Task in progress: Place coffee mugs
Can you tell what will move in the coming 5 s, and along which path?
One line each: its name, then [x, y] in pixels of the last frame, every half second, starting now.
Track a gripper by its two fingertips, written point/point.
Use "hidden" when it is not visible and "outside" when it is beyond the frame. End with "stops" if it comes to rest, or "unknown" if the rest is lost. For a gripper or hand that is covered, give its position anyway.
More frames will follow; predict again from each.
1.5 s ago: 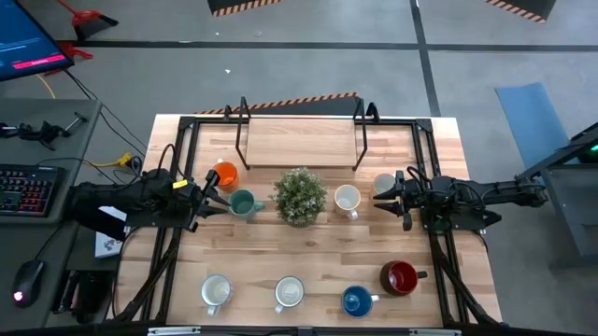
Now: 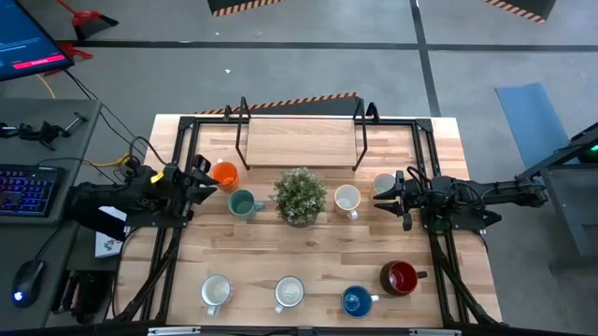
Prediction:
robot's left gripper: [218, 184]/[216, 189] [219, 182]/[217, 187] [220, 178]/[218, 182] [220, 173]/[218, 177] [220, 172]/[219, 176] [220, 171]/[219, 175] [223, 172]/[222, 176] stops
robot's right gripper: [373, 205]/[373, 199] [373, 203]/[373, 197] [374, 201]/[373, 196] [379, 183]/[379, 179] [379, 182]/[378, 177] [389, 170]/[390, 165] [387, 177]/[390, 173] [380, 193]/[384, 189] [376, 195]/[380, 192] [374, 193]/[381, 188] [373, 198]/[380, 192]

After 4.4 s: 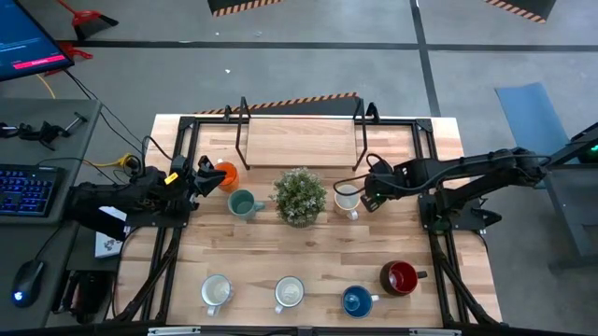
robot's right gripper: [374, 192]/[381, 187] [373, 196]/[380, 191] [375, 199]/[381, 194] [387, 194]/[388, 194] [382, 155]/[382, 155] [332, 114]/[332, 114] [314, 108]/[314, 108] [327, 129]/[327, 129] [335, 131]/[335, 131] stops

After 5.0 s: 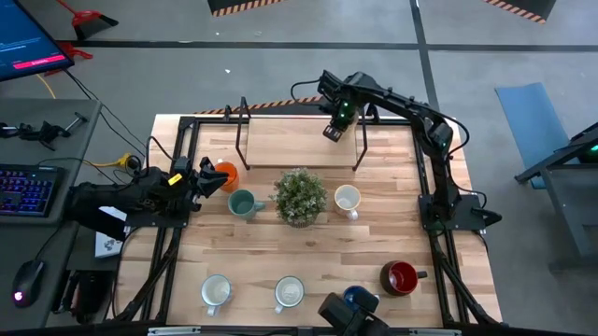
robot's right gripper: [338, 131]/[339, 130] [338, 131]/[339, 130] [339, 134]/[343, 129] [340, 125]/[345, 120] [331, 145]/[333, 138] [361, 170]/[362, 162] [356, 190]/[358, 183] [350, 188]/[352, 182] [348, 191]/[350, 185] [347, 195]/[349, 188] [346, 196]/[349, 190]

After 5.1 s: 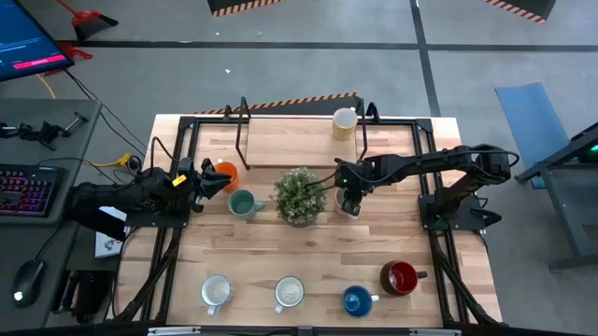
yellow mug with white handle: [347, 201] [349, 198] [347, 163] [345, 152] [344, 152] [344, 150] stops
robot's left gripper: [231, 178]/[230, 182] [231, 178]/[230, 182] [231, 178]/[230, 182] [231, 178]/[230, 182] [231, 178]/[230, 182] [231, 178]/[230, 182] [231, 178]/[230, 182] [231, 178]/[230, 182] [231, 178]/[230, 182] [230, 178]/[229, 181] [202, 149]/[201, 153]
robot's right gripper: [347, 196]/[348, 191] [349, 190]/[349, 190] [349, 149]/[349, 149] [343, 144]/[343, 144] [348, 143]/[348, 143] [347, 142]/[347, 141] [346, 142]/[348, 139] [345, 139]/[349, 133] [347, 129]/[351, 123] [363, 168]/[366, 162] [381, 187]/[385, 181]

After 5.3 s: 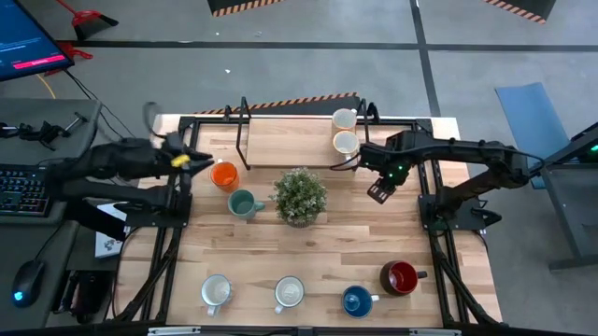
robot's left gripper: [214, 159]/[216, 163] [222, 177]/[223, 181] [217, 177]/[219, 185] [219, 180]/[221, 188] [219, 183]/[221, 191] [222, 182]/[224, 191] [227, 179]/[228, 188] [229, 180]/[230, 188] [229, 184]/[229, 184] [222, 181]/[222, 181] [223, 170]/[223, 170]
robot's right gripper: [386, 191]/[391, 186] [381, 190]/[385, 185] [380, 187]/[384, 182] [380, 190]/[384, 184] [378, 192]/[382, 186] stops

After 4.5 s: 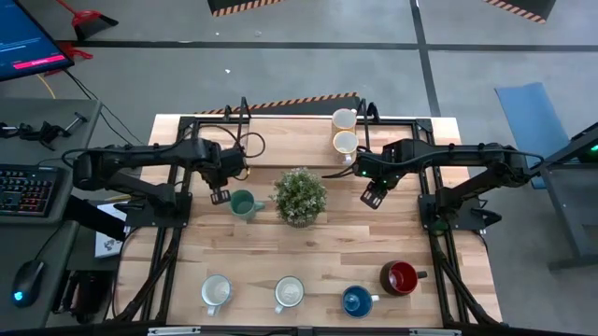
orange mug: hidden hidden [254, 145] [269, 131] [264, 124] [262, 124] stops
robot's left gripper: [222, 181]/[222, 181] [223, 170]/[223, 170] [258, 154]/[258, 154] [271, 137]/[271, 137] [267, 132]/[267, 132] [263, 127]/[263, 127] [262, 129]/[262, 129] [262, 129]/[263, 131] [263, 127]/[264, 129] [264, 116]/[265, 118] [254, 135]/[255, 137]

